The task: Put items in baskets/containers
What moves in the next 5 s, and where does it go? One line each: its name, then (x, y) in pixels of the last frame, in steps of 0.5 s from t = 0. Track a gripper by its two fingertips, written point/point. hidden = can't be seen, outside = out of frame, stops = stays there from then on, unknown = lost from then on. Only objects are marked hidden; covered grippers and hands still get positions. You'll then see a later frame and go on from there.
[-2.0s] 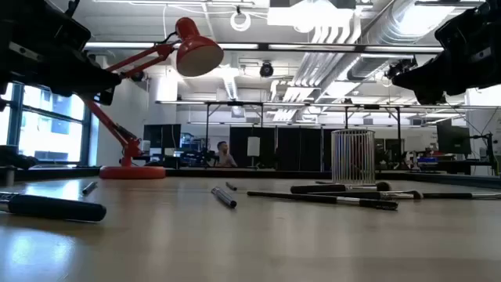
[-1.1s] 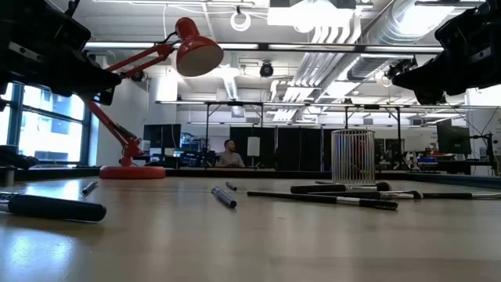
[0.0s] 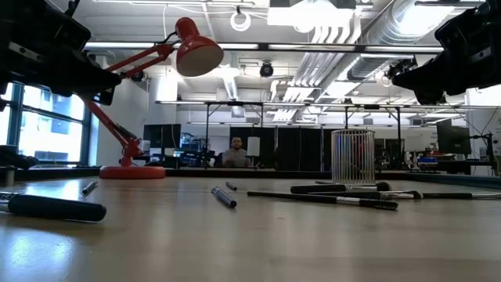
slim black makeup brush: (224, 197) (224, 197) (224, 197) (224, 197) (224, 197) (224, 197) (224, 197) (224, 197) (223, 197) (226, 197) (236, 197)
robot's left gripper: (117, 84)/(116, 84) (117, 82)/(117, 82) (121, 85)/(120, 84) (146, 87)/(146, 87) (191, 92)/(191, 92) (230, 118)/(229, 118) (231, 155)/(219, 159) (222, 178)/(207, 182) (222, 190)/(207, 195) (217, 197)/(207, 201) (210, 200)/(210, 200)

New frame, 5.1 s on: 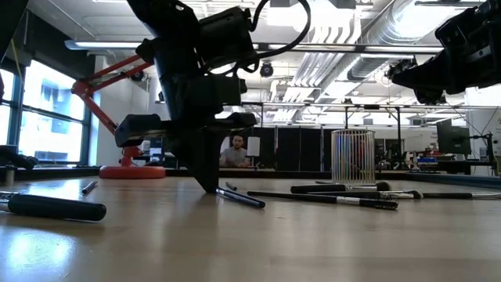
slim black makeup brush: (238, 197) (239, 174) (252, 154) (269, 143) (281, 133) (285, 125) (286, 121) (287, 123) (311, 126) (348, 122) (369, 100)
robot's left gripper: (210, 200)/(210, 200) (205, 170)/(205, 170) (213, 157)/(213, 157) (233, 151)/(233, 151) (236, 147)/(236, 147) (242, 135)/(242, 135) (242, 134)/(242, 134) (242, 133)/(242, 133) (255, 128)/(257, 125) (248, 128)/(249, 124) (231, 142)/(233, 137)
robot's right gripper: (394, 79)/(394, 79) (394, 79)/(394, 79) (393, 76)/(393, 76) (385, 108)/(385, 108) (352, 89)/(352, 89) (303, 97)/(304, 95) (287, 116)/(287, 106) (290, 124)/(290, 119) (304, 137)/(304, 135) (357, 118)/(358, 117) (368, 104)/(369, 104)

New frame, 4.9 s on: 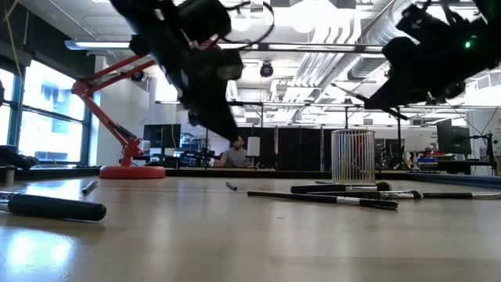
slim black makeup brush: (369, 102) (366, 91) (342, 90) (339, 117) (347, 143) (350, 151) (352, 156) stops
thick black makeup brush with round head: (341, 188) (341, 188) (341, 188) (341, 188) (341, 188) (341, 188) (341, 188) (341, 188) (341, 188) (341, 188) (333, 150)
robot's left gripper: (234, 141)/(236, 136) (239, 135)/(241, 130) (239, 135)/(241, 130) (240, 134)/(241, 129) (240, 133)/(241, 128) (240, 134)/(241, 129) (240, 133)/(242, 128) (241, 133)/(242, 128) (242, 132)/(244, 126) (252, 131)/(253, 124) (275, 127)/(276, 118)
robot's right gripper: (367, 104)/(368, 104) (360, 90)/(360, 91) (341, 98)/(342, 98) (335, 117)/(336, 118) (335, 120)/(337, 121) (333, 100)/(336, 102) (325, 80)/(325, 81) (342, 121)/(341, 121) (378, 172)/(371, 169) (388, 192)/(382, 189) (387, 158)/(386, 158)

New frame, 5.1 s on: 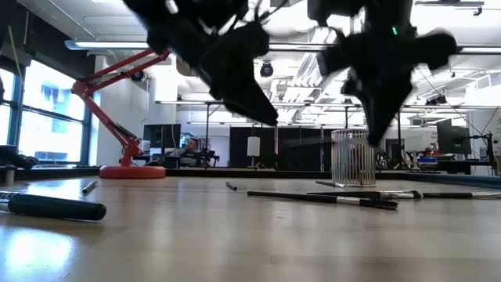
thick black makeup brush with round head: (330, 140) (317, 117) (303, 93) (298, 91) (282, 109) (257, 122) (278, 66) (282, 41) (282, 42) (283, 44) (285, 74)
robot's left gripper: (276, 122)/(277, 117) (289, 99)/(293, 95) (291, 113)/(296, 113) (295, 113)/(296, 113) (270, 135)/(270, 135) (246, 150)/(247, 150) (292, 72)/(293, 70) (297, 57)/(298, 55) (297, 58)/(298, 56) (296, 63)/(298, 59) (289, 74)/(294, 66)
robot's right gripper: (376, 139)/(376, 139) (342, 93)/(342, 93) (342, 93)/(342, 93) (341, 92)/(340, 92) (377, 97)/(372, 96) (396, 120)/(398, 122) (337, 71)/(340, 81) (301, 23)/(305, 33) (293, 20)/(297, 30) (292, 23)/(293, 26) (292, 47)/(293, 49)

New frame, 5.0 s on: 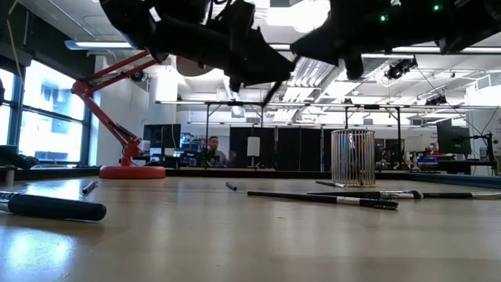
thick black makeup brush with round head: (285, 74) (333, 78) (359, 102) (355, 143) (353, 150) stops
robot's left gripper: (289, 74)/(294, 66) (274, 87)/(278, 81) (274, 86)/(279, 79) (278, 80)/(283, 72) (274, 87)/(279, 79) (253, 111)/(262, 105) (249, 116)/(259, 109) (239, 126)/(252, 121) (227, 170)/(241, 168) (221, 174)/(235, 173) (221, 191)/(235, 190)
robot's right gripper: (292, 47)/(293, 49) (334, 55)/(335, 55) (353, 88)/(354, 88) (345, 115)/(350, 115) (343, 91)/(348, 95) (378, 103)/(378, 103) (389, 150)/(389, 150) (382, 146)/(382, 146) (385, 148)/(385, 148) stops

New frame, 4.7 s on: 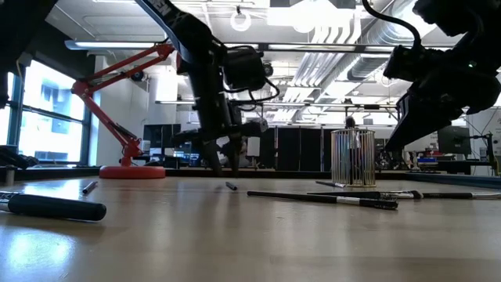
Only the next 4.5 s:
slim black makeup brush: (231, 186) (231, 186) (239, 160) (248, 134) (236, 138) (250, 113) (258, 101) (256, 99) (255, 99) (262, 99)
robot's left gripper: (220, 178)/(235, 177) (221, 192)/(230, 192) (227, 185)/(227, 185) (252, 140)/(252, 140) (254, 116)/(254, 116) (269, 74)/(269, 74) (278, 60)/(278, 60) (279, 55)/(279, 55) stops
robot's right gripper: (387, 150)/(387, 150) (385, 148)/(385, 148) (374, 139)/(374, 138) (360, 124)/(360, 124) (360, 123)/(360, 123) (322, 103)/(322, 104) (293, 74)/(294, 80) (269, 64)/(270, 73) (259, 63)/(259, 69) (260, 71)/(260, 72)

